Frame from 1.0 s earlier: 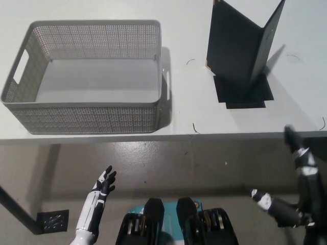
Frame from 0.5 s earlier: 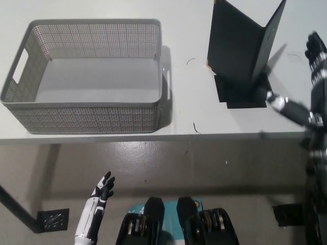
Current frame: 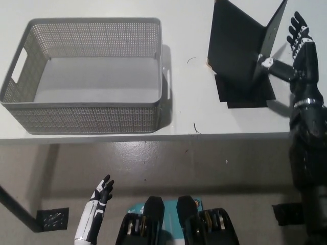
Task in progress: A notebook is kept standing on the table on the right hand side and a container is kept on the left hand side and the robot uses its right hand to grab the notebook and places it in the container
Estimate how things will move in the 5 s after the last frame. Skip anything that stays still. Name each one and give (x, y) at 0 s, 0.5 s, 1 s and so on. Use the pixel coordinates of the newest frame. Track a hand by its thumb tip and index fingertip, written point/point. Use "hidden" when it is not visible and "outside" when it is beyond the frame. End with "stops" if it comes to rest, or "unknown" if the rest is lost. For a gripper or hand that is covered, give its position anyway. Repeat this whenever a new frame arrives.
black notebook: (244, 41) (239, 41) (226, 45) (222, 22) (184, 4) (142, 32) (121, 58) (107, 91) stops
left robot hand: (107, 189)/(109, 175) (106, 191)/(109, 177) (106, 191)/(108, 177) (106, 191)/(108, 177) (106, 193)/(108, 179) (109, 194)/(112, 180) (112, 194)/(115, 180) (113, 195)/(116, 181) (113, 196)/(117, 182) (113, 195)/(117, 181) (113, 192)/(117, 178)
right robot hand: (259, 57)/(296, 12) (232, 47)/(261, 23) (228, 33)/(247, 22) (232, 7)/(248, 5) (204, 0)/(220, 0) (148, 13)/(164, 8) (116, 21)/(146, 2) outside outside (261, 166)/(301, 112) (226, 212)/(255, 165)

